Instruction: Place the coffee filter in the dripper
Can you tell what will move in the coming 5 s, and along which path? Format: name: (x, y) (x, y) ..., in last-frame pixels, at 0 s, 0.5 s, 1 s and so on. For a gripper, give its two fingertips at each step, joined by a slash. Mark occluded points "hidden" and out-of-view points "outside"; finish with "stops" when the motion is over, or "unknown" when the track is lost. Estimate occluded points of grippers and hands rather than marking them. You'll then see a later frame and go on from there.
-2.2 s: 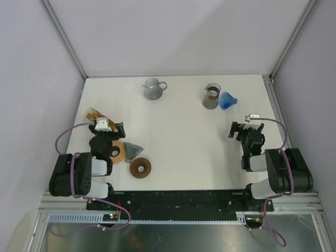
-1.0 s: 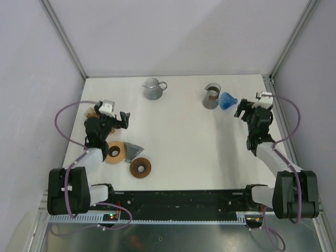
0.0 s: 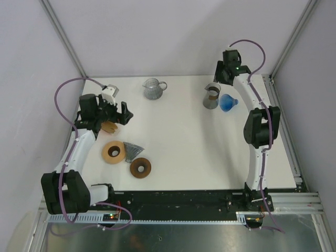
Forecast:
glass carafe with brown band: (212, 96) (211, 96) (203, 105) (194, 118) (189, 127) stops
dark wooden ring: (141, 168) (141, 168) (141, 168) (141, 168) (141, 168) (141, 168) (141, 168) (141, 168) (143, 166) (148, 161) (164, 133)
robot's left gripper: (118, 109)/(132, 114) (118, 109)/(132, 114) (117, 110)/(132, 115) (117, 111)/(132, 117) (119, 112)/(133, 118) (147, 133)/(150, 150) (148, 151)/(142, 167) (149, 156)/(144, 166) (148, 161)/(144, 168) (152, 155)/(150, 160) (162, 127)/(164, 131)
robot's right gripper: (217, 81)/(226, 82) (216, 88)/(222, 89) (214, 92)/(214, 92) (199, 112)/(199, 112) (194, 121)/(197, 120) (188, 117)/(202, 114) (195, 120)/(210, 115) (197, 121)/(212, 117) (197, 121)/(212, 117) (197, 120)/(213, 116) (188, 119)/(203, 116)

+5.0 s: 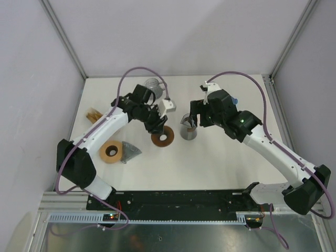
dark wooden ring: (163, 137) (178, 113) (189, 113) (190, 117) stops
blue cone dripper: (228, 101) hidden hidden hidden hidden hidden (227, 101) (227, 101) (228, 102) (226, 92) (214, 86)
robot's left gripper: (162, 129)/(163, 133) (176, 106)/(179, 109) (185, 108)/(189, 111) (186, 112)/(189, 115) (186, 114)/(189, 117) (184, 111)/(191, 119) (181, 103)/(190, 113) (159, 95)/(170, 104) (157, 98)/(167, 106) (156, 100)/(166, 108) (157, 96)/(168, 106)
robot's right gripper: (189, 119)/(204, 116) (196, 111)/(211, 110) (202, 116)/(216, 117) (203, 117)/(217, 118) (202, 117)/(216, 118) (204, 116)/(218, 117) (227, 103)/(241, 107) (226, 96)/(239, 96) (234, 100)/(235, 100) (239, 93)/(239, 93) (214, 90)/(215, 90)

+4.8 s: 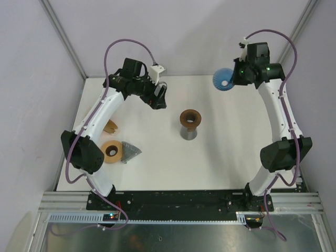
blue cone dripper: (224, 79) (192, 102) (192, 108) (191, 111) stops
robot's left gripper: (156, 97)/(166, 106) (163, 99)/(173, 106) (171, 101)/(182, 105) (179, 105)/(185, 108) (183, 109)/(184, 110) (184, 110)/(184, 110) (185, 109)/(185, 109) (183, 109)/(184, 110) (179, 104)/(186, 108) (160, 94)/(170, 101) (112, 109)/(122, 114)
robot's right gripper: (231, 82)/(231, 82) (198, 104)/(199, 104) (197, 111)/(198, 111) (197, 114)/(197, 114) (197, 115)/(197, 115) (196, 116)/(197, 116) (196, 116)/(197, 116) (195, 115)/(198, 115) (194, 112)/(199, 112) (193, 103)/(202, 102) (202, 106)/(213, 103)

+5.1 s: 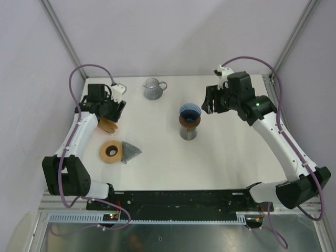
brown paper coffee filter: (103, 120) (103, 120) (103, 120) (103, 120) (103, 120) (103, 120) (104, 120) (104, 118) (103, 117) (105, 115) (118, 117)
robot's left gripper: (110, 111)/(120, 116) (92, 115)/(98, 117) (95, 117)/(98, 117) (94, 114)/(98, 115) (94, 115)/(97, 115) (96, 114)/(97, 115) (97, 114)/(97, 114) (94, 110)/(94, 110) (93, 106)/(93, 106) (99, 104)/(99, 104) (115, 103)/(115, 103)
robot's right gripper: (203, 107)/(213, 104) (203, 117)/(214, 114) (203, 117)/(214, 113) (204, 117)/(215, 113) (205, 117)/(216, 113) (205, 116)/(216, 113) (205, 117)/(216, 113) (204, 117)/(216, 113) (203, 115)/(214, 111) (176, 113)/(186, 106) (130, 126)/(142, 117)

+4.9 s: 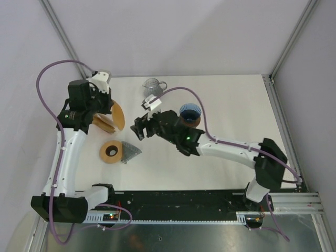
brown paper coffee filter: (118, 115) (126, 132) (127, 132) (127, 132) (127, 132) (126, 130) (127, 122) (133, 103) (147, 102) (160, 105) (184, 99)
robot's left gripper: (113, 102)/(113, 102) (121, 104)/(121, 105) (108, 113)/(117, 124) (116, 128)/(118, 139) (120, 127)/(121, 137) (122, 132)/(122, 133) (122, 123)/(122, 123) (131, 102)/(131, 102) (142, 102)/(142, 102) (144, 104)/(144, 104) (149, 104)/(154, 111)
robot's right gripper: (132, 126)/(144, 117) (122, 119)/(134, 112) (139, 121)/(152, 113) (147, 124)/(159, 115) (150, 125)/(162, 115) (150, 125)/(162, 115) (154, 123)/(167, 114) (155, 114)/(168, 109) (148, 108)/(159, 107) (158, 106)/(158, 106) (188, 95)/(188, 95)

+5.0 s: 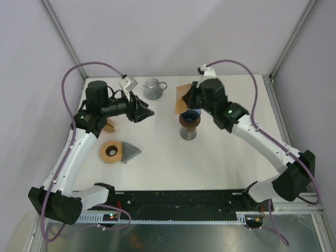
brown paper coffee filter: (183, 99) (196, 104) (194, 110) (192, 110) (190, 109) (190, 109) (190, 109) stops
robot's left gripper: (149, 106)/(154, 112) (161, 104)/(166, 111) (177, 99)/(184, 107) (185, 101)/(190, 105) (186, 102)/(186, 102) (185, 103)/(185, 103) (183, 105)/(183, 105) (184, 105)/(184, 105) (182, 104)/(184, 105) (173, 95)/(180, 100) (165, 100)/(171, 104)
robot's right gripper: (184, 97)/(184, 97) (198, 102)/(198, 102) (198, 111)/(198, 111) (196, 111)/(197, 111) (196, 111)/(202, 109) (200, 112)/(204, 111) (197, 110)/(203, 108) (194, 100)/(202, 97) (190, 111)/(190, 111) (190, 115)/(190, 115) (189, 118)/(189, 118)

